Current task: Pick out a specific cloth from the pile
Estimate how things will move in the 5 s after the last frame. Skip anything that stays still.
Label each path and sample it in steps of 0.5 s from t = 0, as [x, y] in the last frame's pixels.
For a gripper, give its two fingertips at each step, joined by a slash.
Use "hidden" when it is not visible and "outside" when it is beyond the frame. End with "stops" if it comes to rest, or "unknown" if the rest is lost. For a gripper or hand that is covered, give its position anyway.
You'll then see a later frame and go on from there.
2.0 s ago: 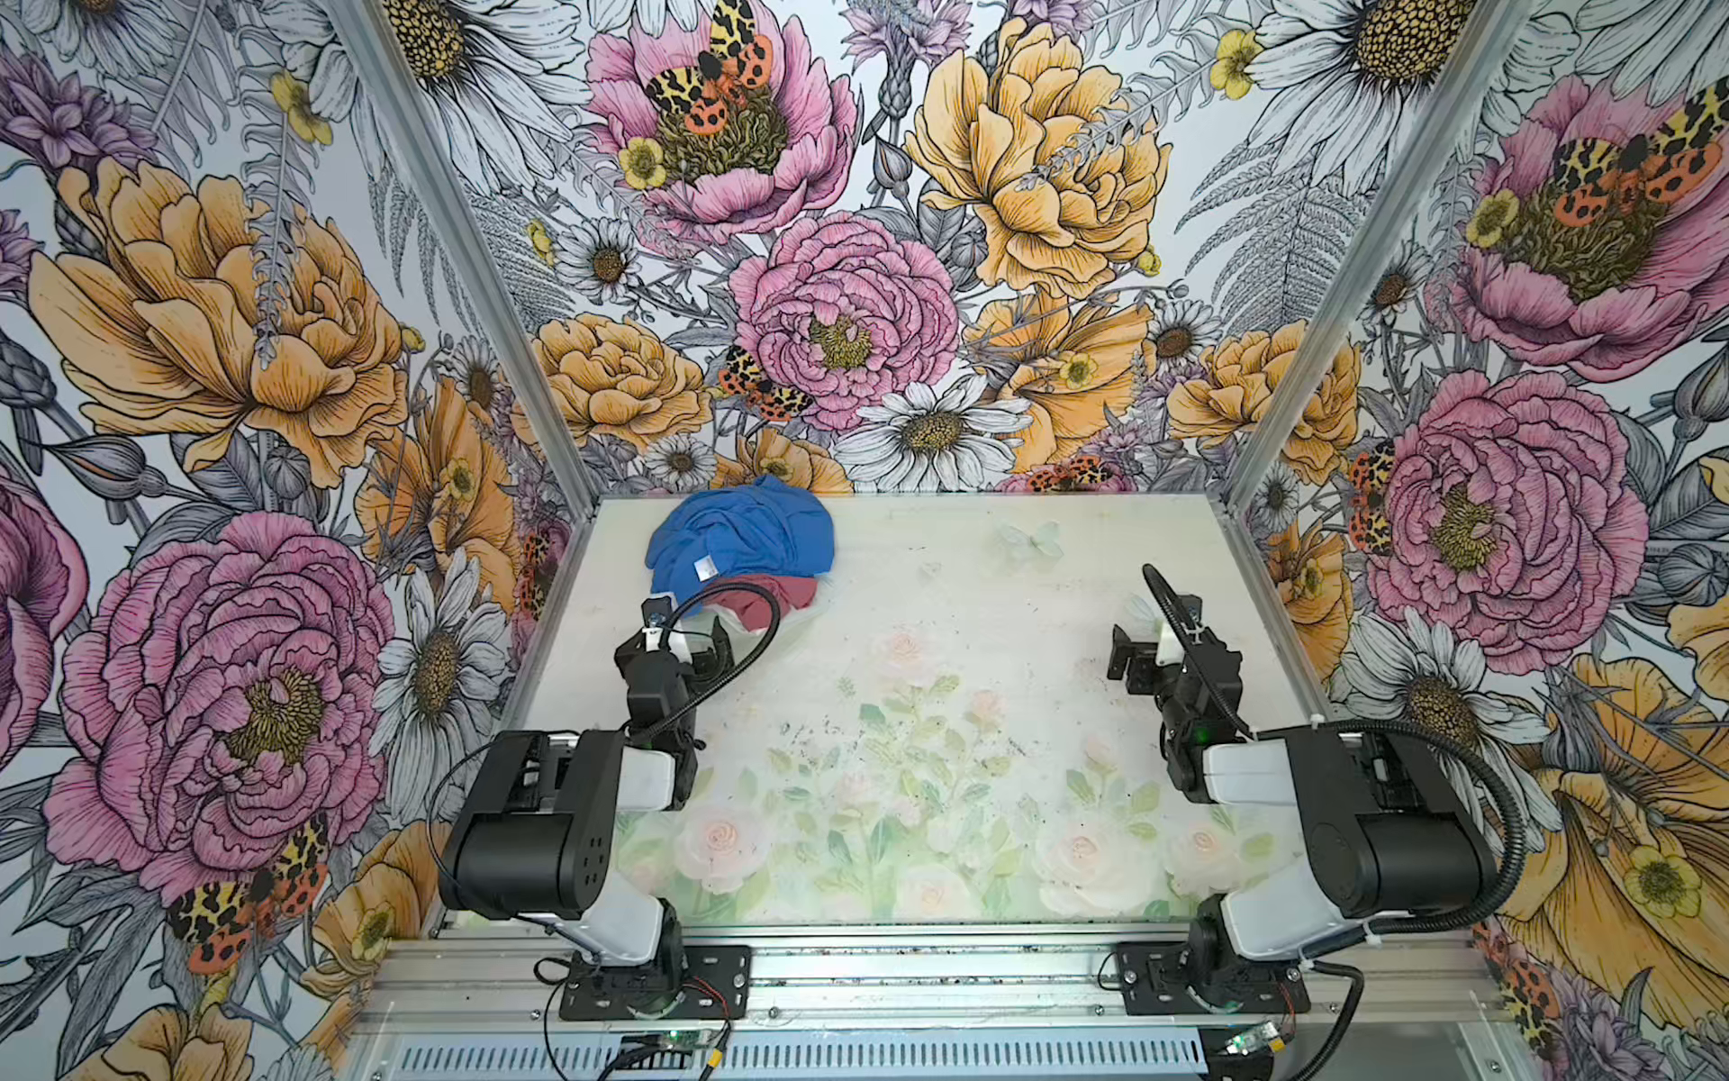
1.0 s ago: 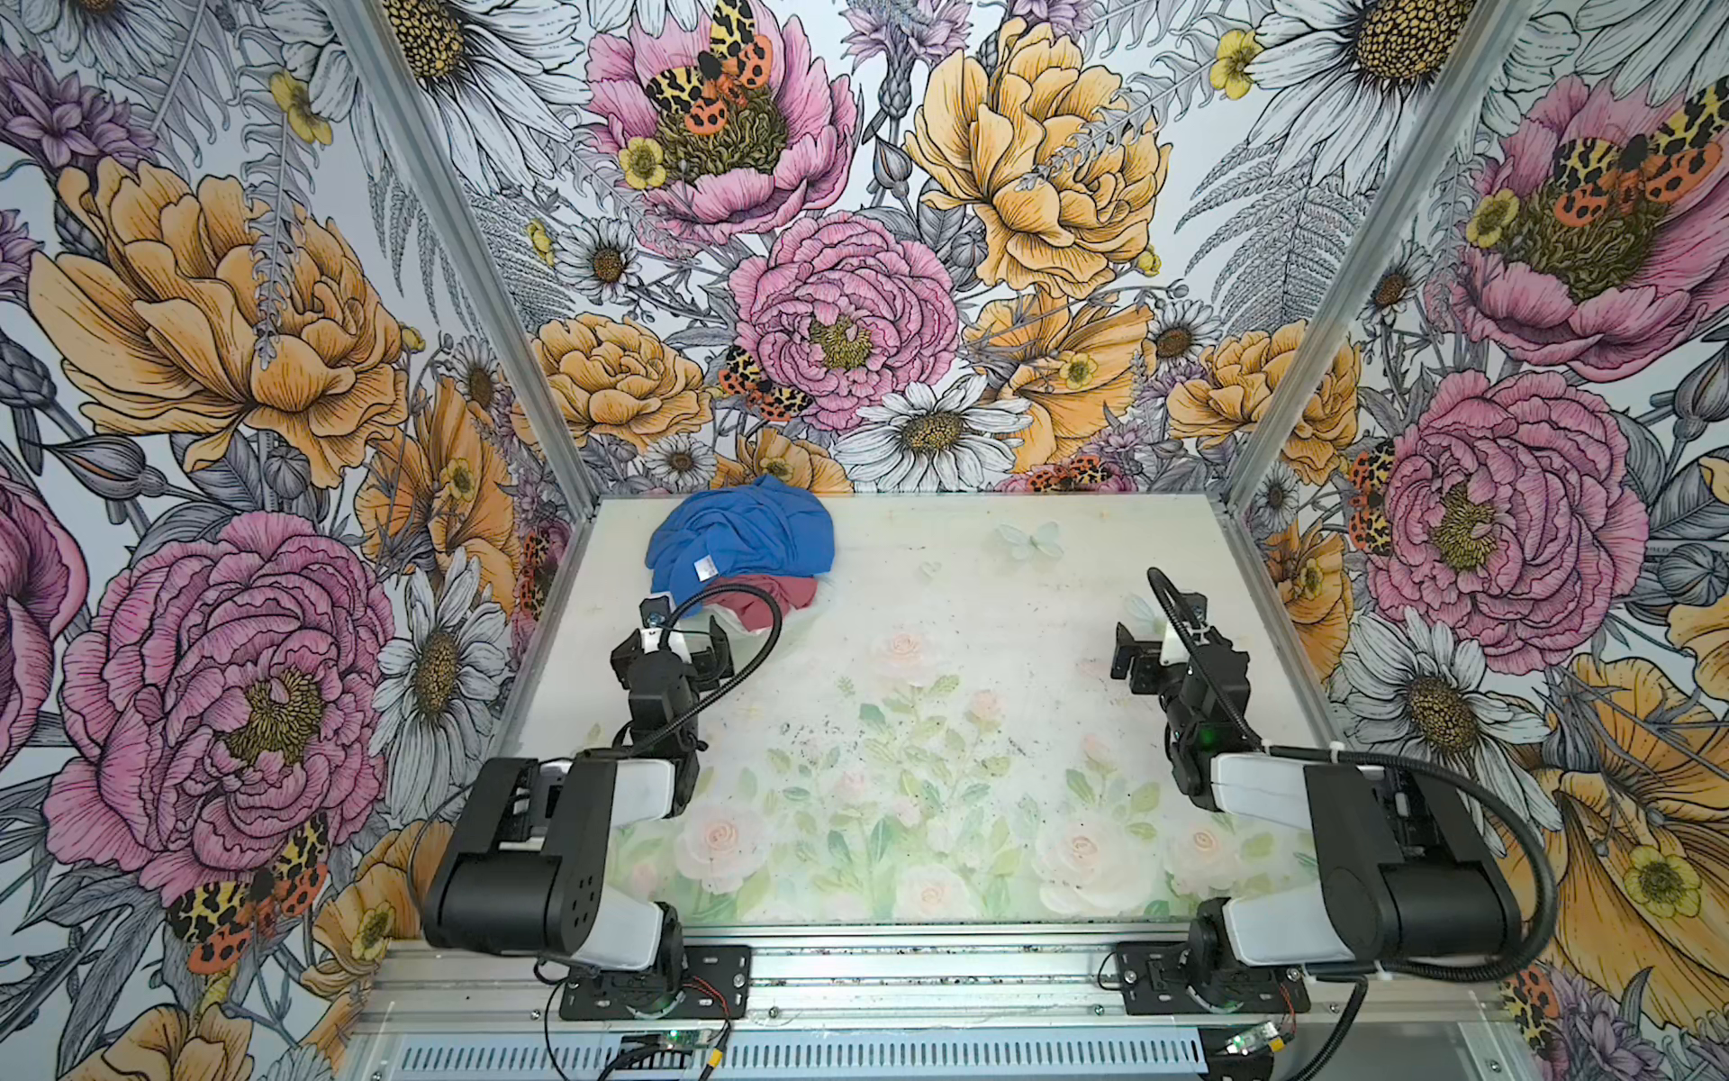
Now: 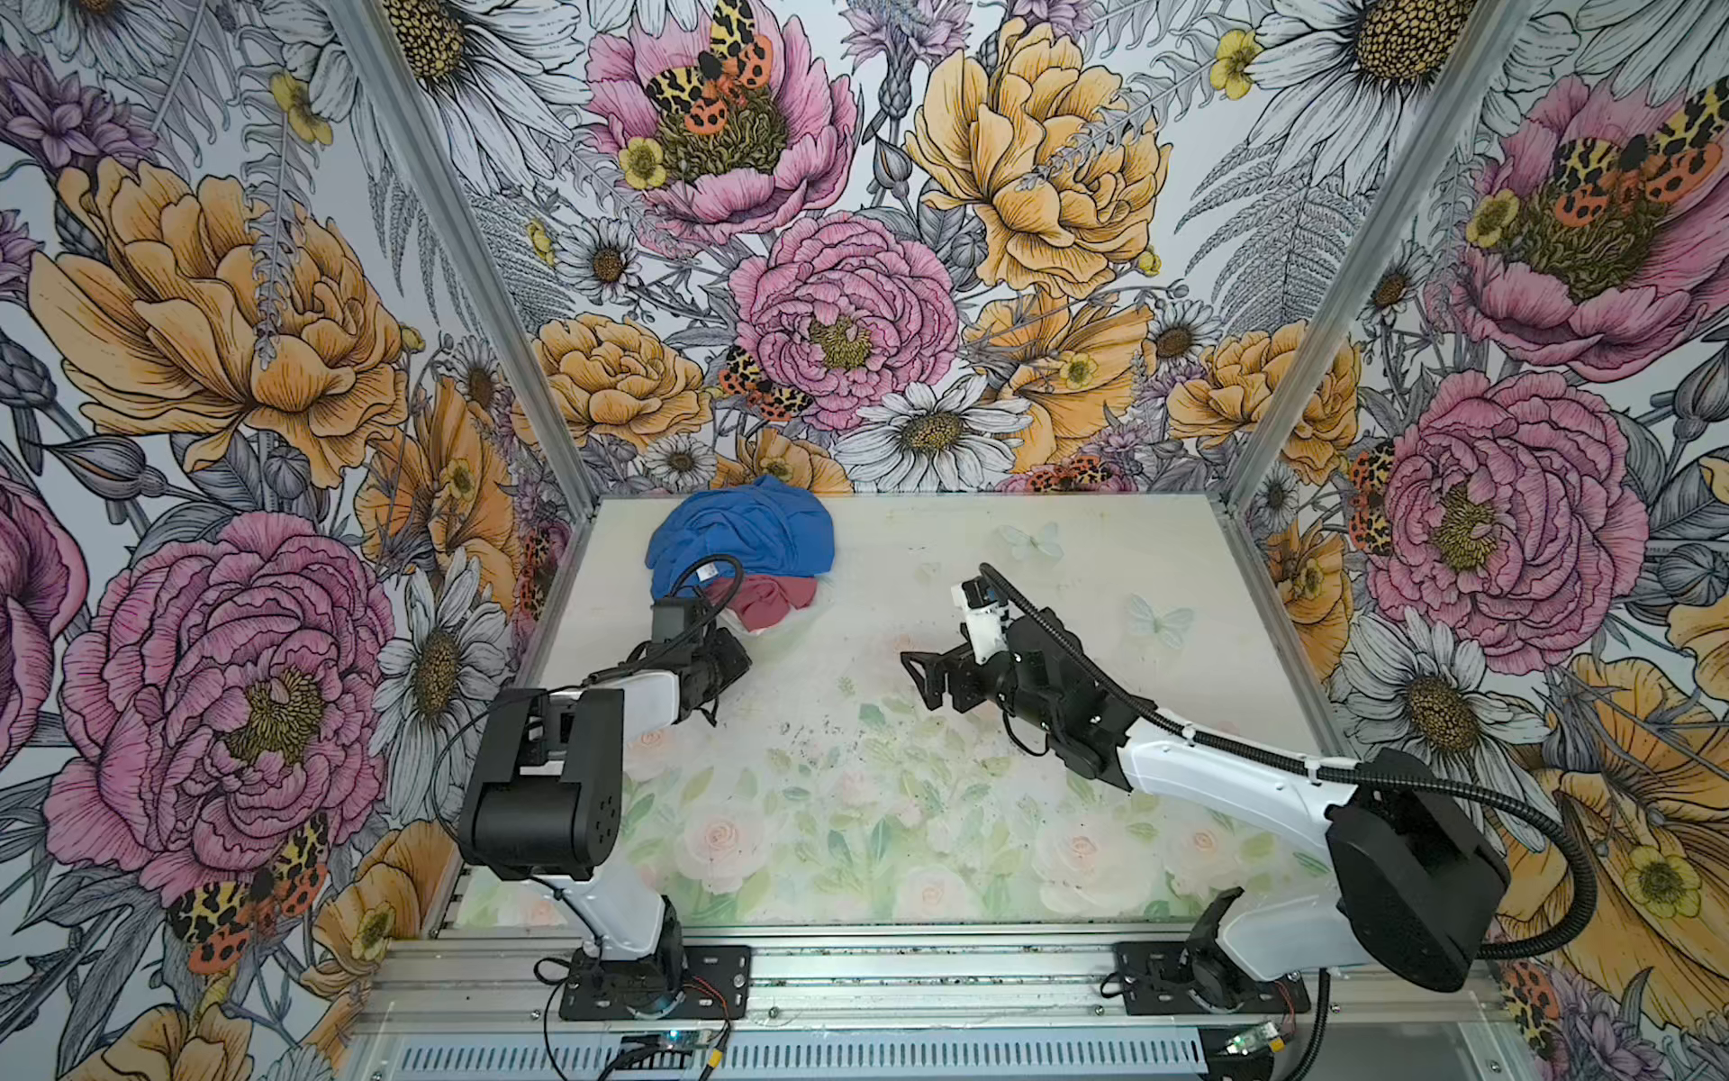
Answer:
white cloth: [729, 605] [729, 605] [729, 605] [729, 605] [710, 590] [714, 576] [949, 502] [1050, 583] [1069, 627] stops
red cloth: [751, 584] [751, 584] [752, 584] [756, 584] [737, 527] [745, 524] [727, 531] stops
left gripper: [697, 624]/[743, 643] [712, 615]/[751, 632] [727, 607]/[756, 621] [729, 606]/[747, 612] [690, 515]/[704, 521] [715, 458]/[729, 465] [942, 310]/[952, 321] [957, 453]/[961, 468] [963, 571]/[958, 609] [1027, 676]/[1016, 727] [1031, 672]/[1016, 721]
right gripper: [902, 657]/[959, 651] [910, 648]/[967, 644] [917, 653]/[973, 647] [925, 656]/[982, 651] [927, 657]/[983, 651] [935, 657]/[992, 651] [1054, 618]/[1106, 628] [1118, 633]/[1161, 646] [1179, 650]/[1208, 666] [1221, 668]/[1237, 684] [1217, 666]/[1228, 678]

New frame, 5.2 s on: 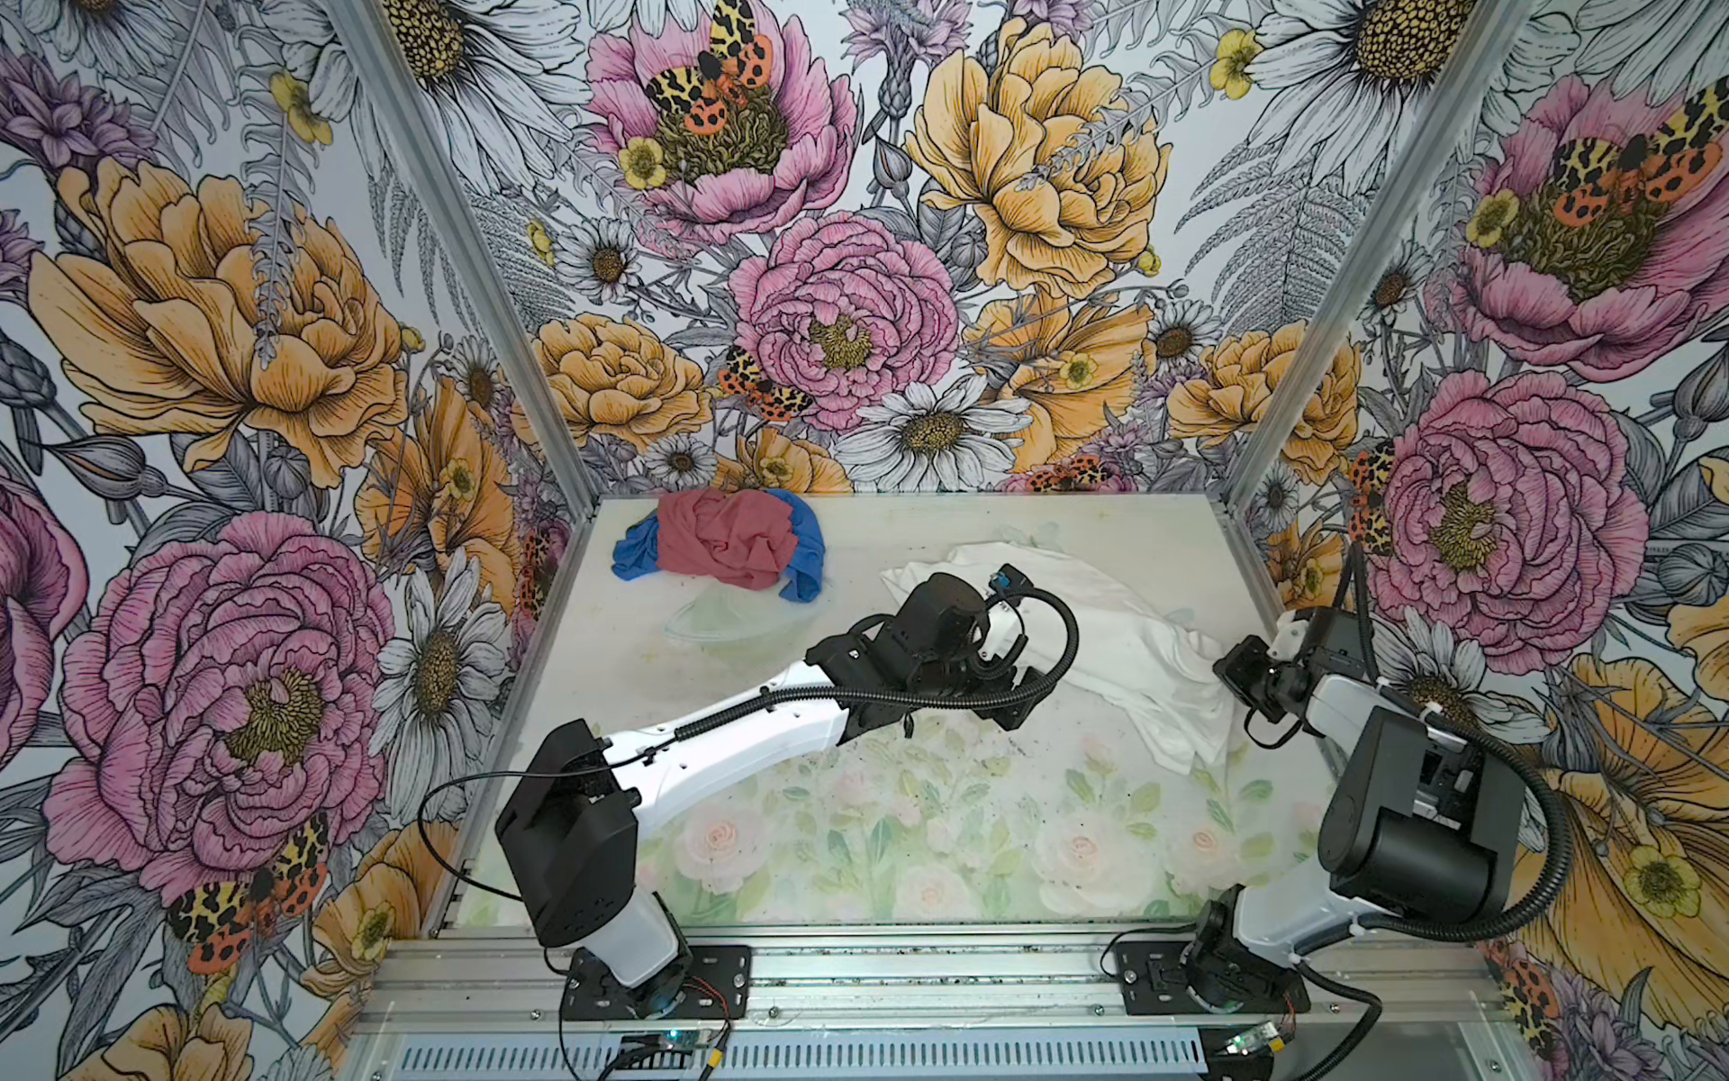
white cloth: [1072, 632] [1148, 574] [1198, 489] [1145, 483] [1077, 515] [1083, 551] [1080, 560] [1081, 563] [1085, 566] [1096, 564] [1110, 556]
left gripper: [1032, 670]/[1016, 719] [1015, 643]/[997, 693] [984, 616]/[968, 666] [975, 629]/[960, 678] [970, 635]/[956, 686] [976, 631]/[963, 682] [978, 631]/[964, 683] [981, 633]/[968, 685] [984, 633]/[970, 684] [974, 633]/[961, 685] [960, 641]/[946, 693]
right gripper: [1216, 665]/[1224, 676] [1269, 421]/[1275, 432] [1296, 213]/[1299, 226] [1192, 231]/[1196, 243] [1172, 357]/[1178, 368] [1205, 504]/[1212, 515] [1164, 544]/[1176, 556] [1154, 558]/[1166, 572] [1176, 573]/[1188, 586] [1173, 564]/[1186, 574] [1164, 518]/[1175, 527]

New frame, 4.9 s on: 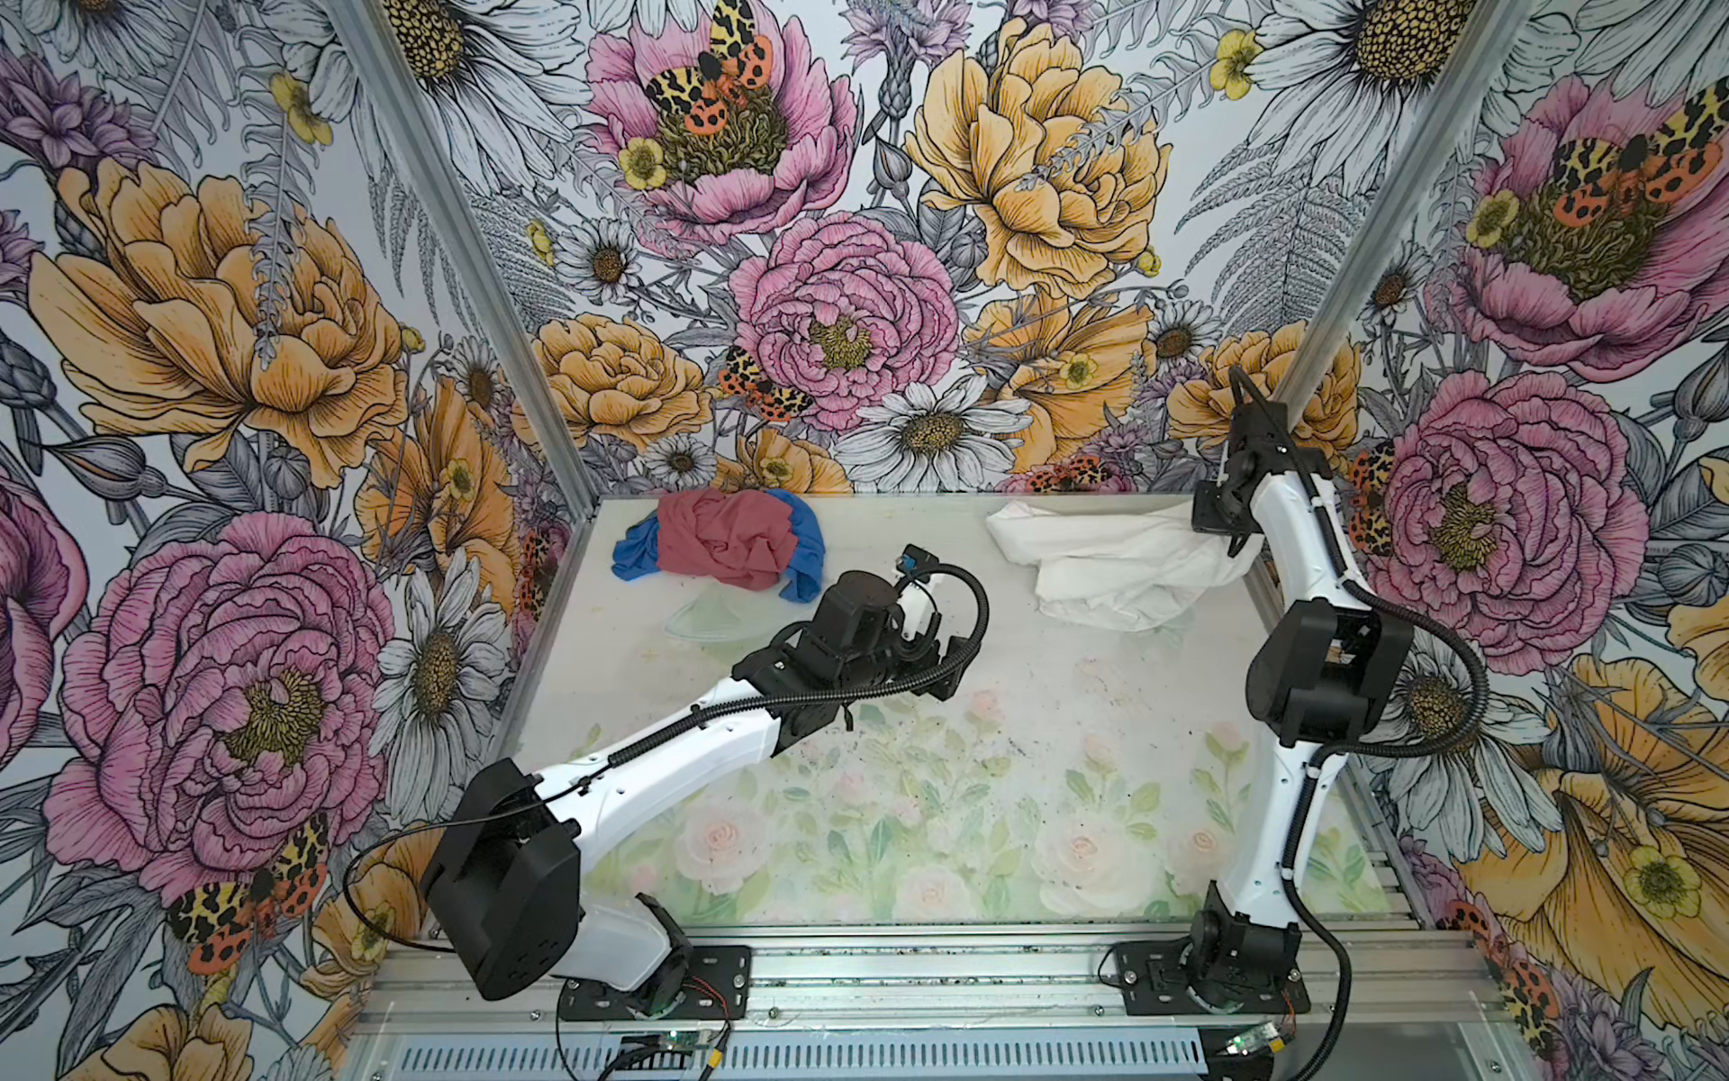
white cloth: [1121, 557] [1067, 554] [1058, 556] [1059, 557] [1053, 555] [1049, 554] [1042, 544] [1031, 528] [1013, 557] stops
left gripper: [962, 640]/[948, 692] [950, 645]/[937, 696] [935, 650]/[922, 704] stops
right gripper: [1197, 519]/[1208, 527] [1032, 517]/[1045, 527] [995, 523]/[1007, 544] [1035, 488]/[1042, 514] [1102, 554]/[1120, 570] [1117, 585]/[1131, 596] [1085, 540]/[1093, 550] [1025, 450]/[1033, 461] [954, 525]/[965, 538] [981, 515]/[992, 538] [994, 505]/[1008, 535]

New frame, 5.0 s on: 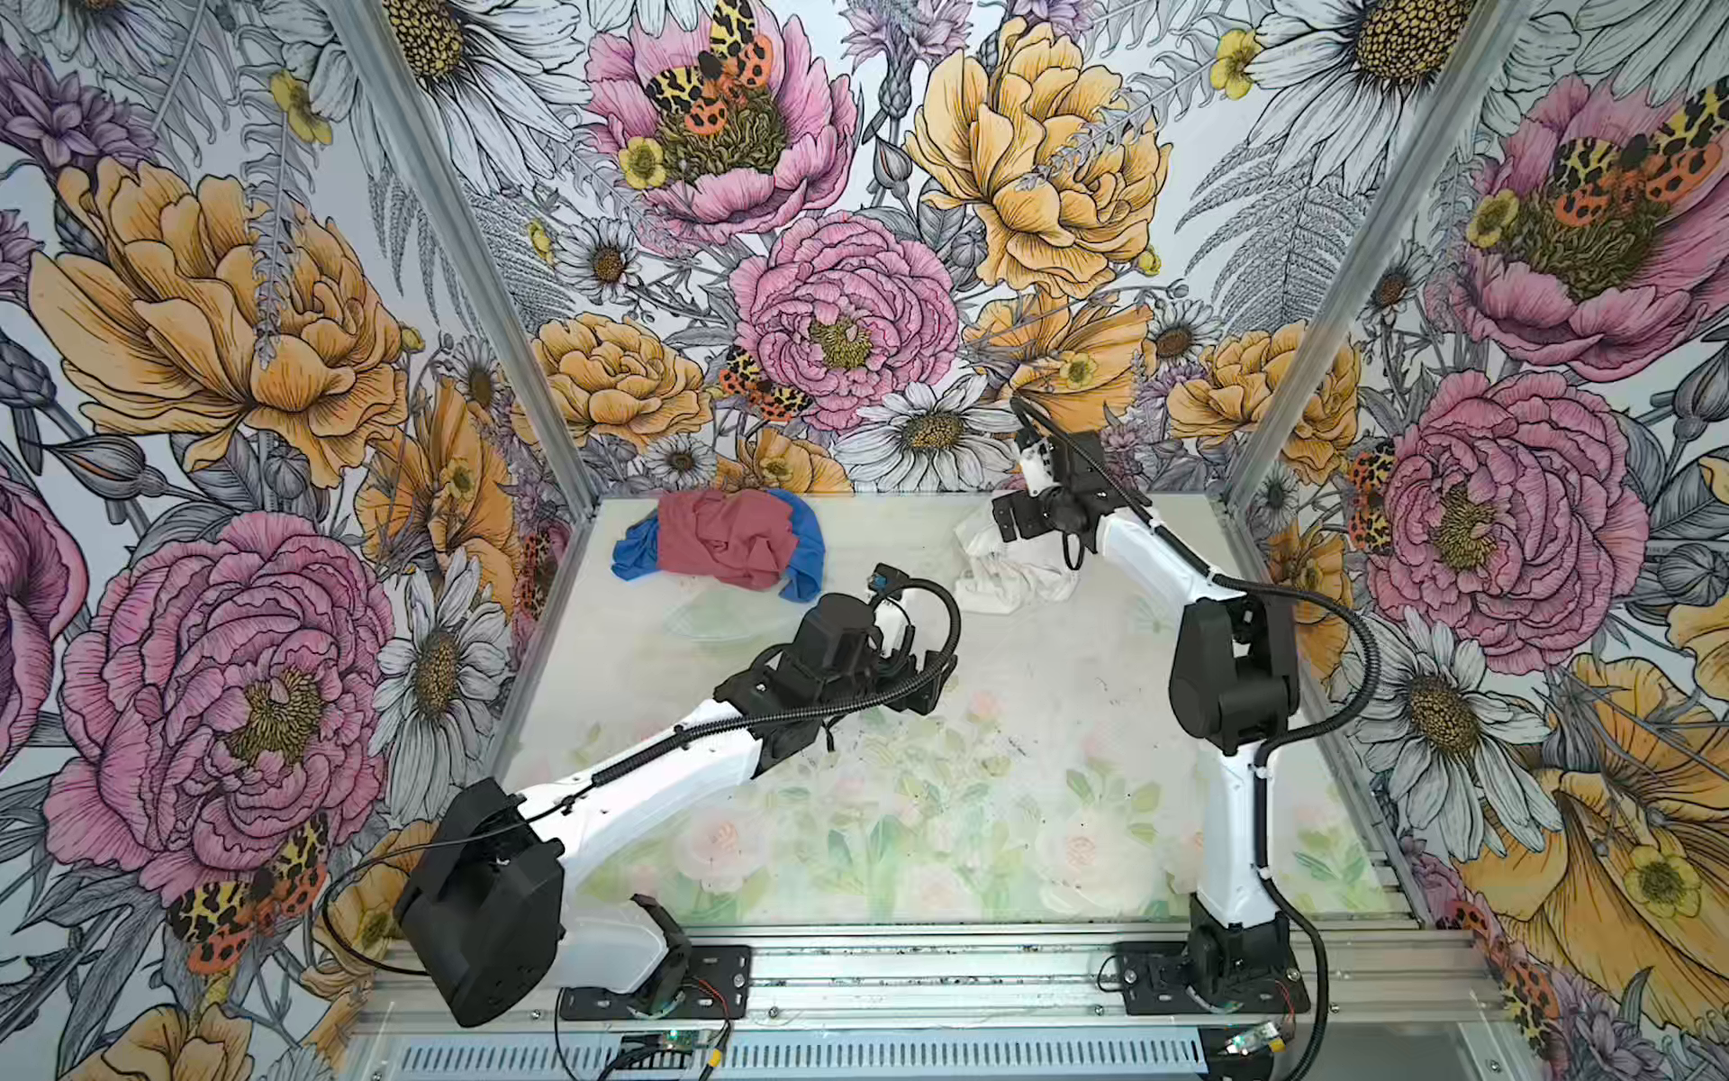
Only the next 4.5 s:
white cloth: [1016, 557] [1011, 559] [998, 569] [994, 573] [1091, 556] [1111, 554] [1102, 554] stops
left gripper: [937, 651]/[924, 705] [934, 651]/[921, 706] [938, 655]/[925, 709] [940, 657]/[927, 711] [941, 656]/[927, 710] [932, 649]/[922, 699] [879, 627]/[888, 657] [826, 604]/[854, 614] [732, 614]/[788, 611] [635, 640]/[719, 630]
right gripper: [994, 505]/[1008, 535] [1012, 533]/[1025, 550] [997, 573]/[1013, 587] [1005, 568]/[1019, 581] [1095, 552]/[1109, 566] [1098, 548]/[1112, 564] [1093, 561]/[1104, 586] [1088, 573]/[1097, 607] [1107, 605]/[1146, 627] [1135, 640]/[1216, 640]

